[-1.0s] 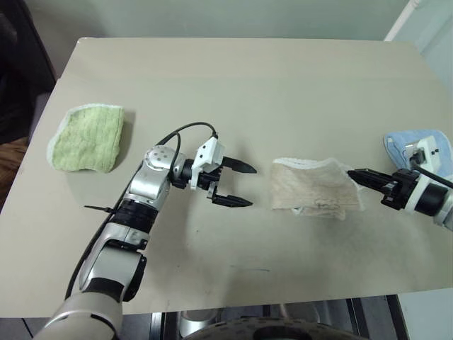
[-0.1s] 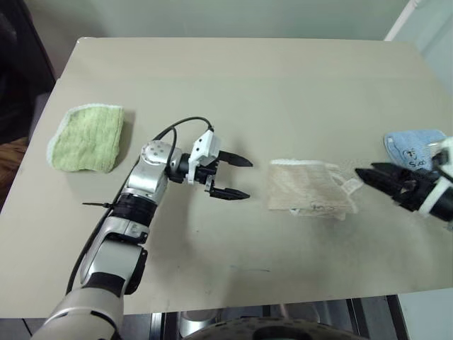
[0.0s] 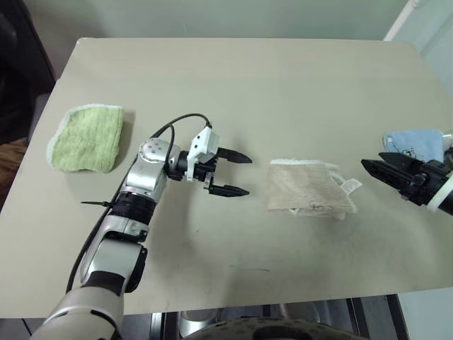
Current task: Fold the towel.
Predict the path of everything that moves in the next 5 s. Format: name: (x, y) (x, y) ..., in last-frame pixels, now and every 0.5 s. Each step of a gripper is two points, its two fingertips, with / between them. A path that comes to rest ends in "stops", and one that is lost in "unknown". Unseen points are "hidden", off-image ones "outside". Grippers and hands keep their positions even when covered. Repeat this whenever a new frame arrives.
beige towel: (311, 188) (311, 188) (310, 187) (309, 185) (309, 184) (310, 186) (310, 186) (312, 190) (311, 191) (308, 190) (300, 187)
left gripper: (252, 161)/(249, 193) (277, 160)/(276, 171) (305, 182)/(305, 184) (296, 211)/(296, 213) (297, 185)/(296, 187) (312, 178)/(311, 180) (313, 183)/(313, 185) (312, 179)/(313, 183) (290, 163)/(294, 179) (252, 163)/(257, 187) (240, 166)/(247, 192)
right gripper: (361, 161)/(378, 154) (331, 152)/(338, 148) (315, 155)/(317, 153) (318, 166)/(320, 164) (317, 163)/(320, 161) (324, 152)/(327, 150) (317, 166)/(320, 165) (329, 155)/(339, 152) (334, 164)/(346, 160) (336, 186)/(341, 184) (326, 192)/(329, 191)

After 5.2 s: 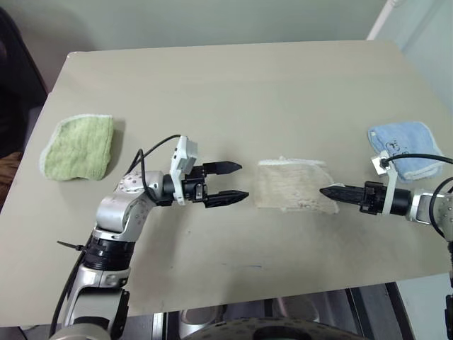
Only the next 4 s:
beige towel: (296, 186) (287, 186) (299, 174) (352, 126) (421, 124) (422, 141) (422, 147) stops
left gripper: (242, 167)/(249, 194) (239, 169)/(247, 196) (242, 165)/(251, 193) (250, 162)/(259, 190) (258, 162)/(266, 190) (261, 160)/(269, 189) (263, 156)/(270, 185) (264, 151)/(271, 179) (263, 147)/(270, 175)
right gripper: (319, 191)/(322, 189) (306, 196)/(308, 195) (318, 180)/(321, 179) (368, 132)/(370, 130) (432, 138)/(435, 135) (435, 149)/(439, 146) outside outside outside

